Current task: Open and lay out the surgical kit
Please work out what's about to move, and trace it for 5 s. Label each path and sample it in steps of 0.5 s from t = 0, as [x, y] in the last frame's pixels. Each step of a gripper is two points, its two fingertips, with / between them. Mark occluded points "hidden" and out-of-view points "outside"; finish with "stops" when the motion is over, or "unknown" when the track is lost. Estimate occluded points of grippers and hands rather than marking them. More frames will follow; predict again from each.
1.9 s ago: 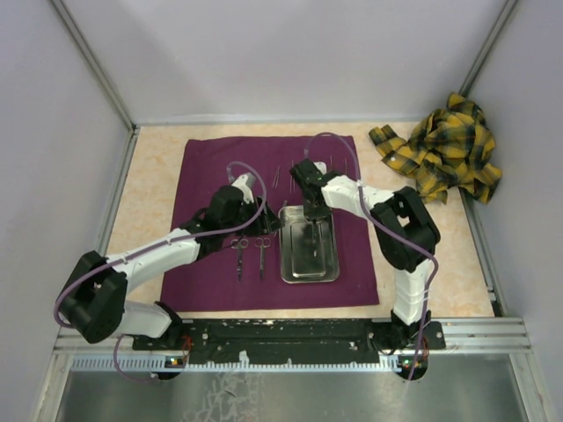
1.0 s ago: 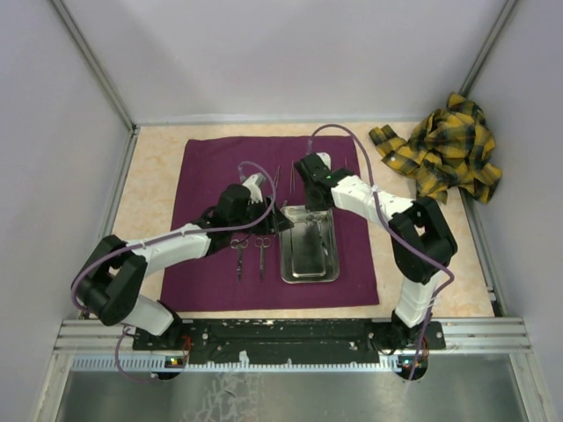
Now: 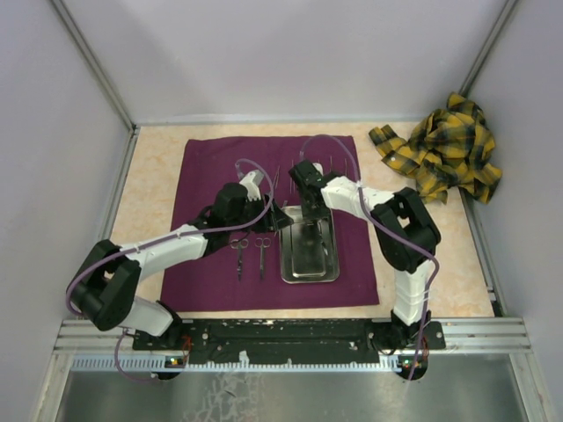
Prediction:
robot's left gripper: [281, 221]/[292, 220] [280, 219]/[291, 218] [278, 219]/[288, 218] [277, 219]/[288, 219] [278, 220]/[289, 219] [281, 223]/[291, 222] [287, 225]/[297, 224] [295, 228]/[304, 228] [303, 226]/[312, 226] stops
robot's right gripper: [310, 219]/[315, 218] [310, 218]/[313, 218] [309, 219]/[314, 219] [312, 218]/[312, 218] [312, 218]/[312, 218] [313, 218]/[313, 218] [314, 217]/[314, 217] [315, 214]/[316, 214] [318, 211]/[318, 211] [316, 219]/[321, 219] [316, 222]/[321, 222]

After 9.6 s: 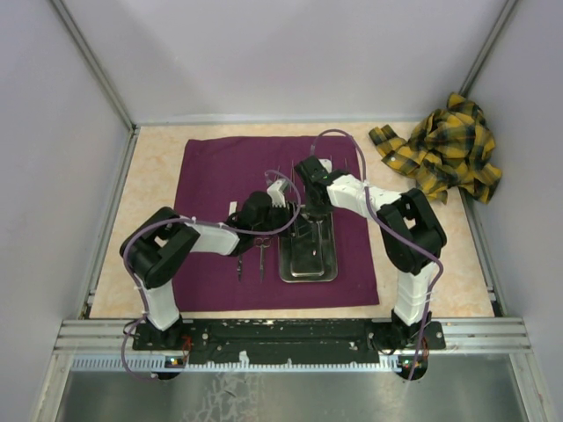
steel tray: [307, 244] [307, 244] [306, 244] [306, 244] [306, 243] [306, 243] [306, 239] [306, 234] stops
steel surgical scissors: [314, 234] [314, 235] [314, 236] [314, 235] [313, 234] [313, 233] [315, 226] [318, 217] [313, 212] [282, 220] [250, 227]
robot's left gripper: [305, 226]/[314, 227] [305, 229]/[313, 229] [306, 228]/[313, 229] [307, 227]/[314, 228] [309, 227]/[317, 228] [310, 226]/[318, 227] [319, 222]/[319, 222] [319, 220]/[319, 220] [313, 206]/[313, 206] [271, 197]/[271, 197] [246, 218]/[246, 218]
robot's right gripper: [316, 213]/[316, 213] [316, 215]/[322, 215] [319, 218]/[322, 218] [321, 217]/[321, 217] [320, 215]/[320, 215] [320, 211]/[320, 211] [324, 210]/[324, 210] [324, 202]/[324, 202] [326, 201]/[333, 202] [306, 225]/[313, 224] [300, 254]/[307, 253]

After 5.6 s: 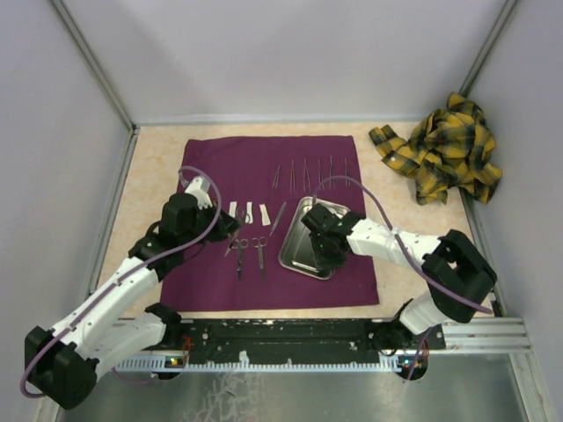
steel tray: [314, 238] [325, 247] stops
steel surgical scissors: [236, 233] [233, 234] [228, 240] [222, 245] [217, 249] [214, 253] [216, 255] [217, 258] stops
robot's left gripper: [240, 223]/[240, 223] [238, 224]/[238, 224] [232, 232]/[232, 232] [220, 238]/[220, 238] [213, 242]/[213, 242] [215, 248]/[215, 248] [211, 253]/[214, 251] [198, 236]/[218, 222] [197, 227]/[218, 215] [199, 230]/[220, 219] [200, 231]/[221, 220]
robot's right gripper: [320, 269]/[326, 268] [342, 277]/[350, 276] [334, 256]/[343, 255] [330, 257]/[339, 256] [327, 258]/[335, 257] [324, 258]/[333, 258] [324, 258]/[332, 258] [298, 226]/[309, 225] [273, 223]/[278, 222] [266, 227]/[271, 225] [270, 230]/[276, 228]

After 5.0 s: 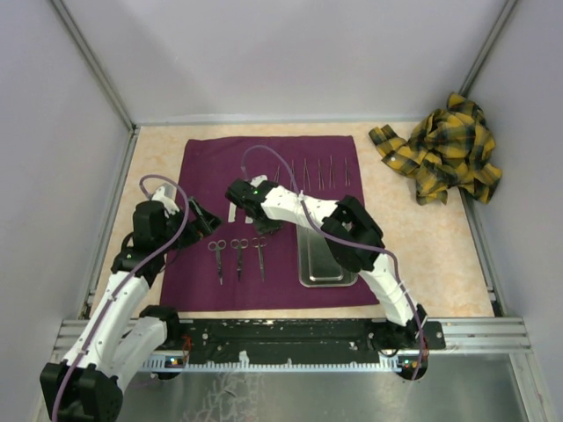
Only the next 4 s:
robot's left gripper: [200, 231]/[221, 220] [201, 229]/[221, 219] [202, 229]/[222, 219] [201, 214]/[222, 204] [182, 185]/[208, 178] [168, 205]/[194, 199] [173, 205]/[197, 202] [175, 207]/[200, 208] [179, 201]/[205, 206]
robot's right gripper: [270, 230]/[276, 228] [272, 231]/[278, 229] [284, 235]/[290, 233] [274, 206]/[295, 202] [386, 195]/[412, 202] [396, 220]/[421, 228] [395, 208]/[419, 216] [390, 206]/[415, 211] [388, 203]/[414, 207]

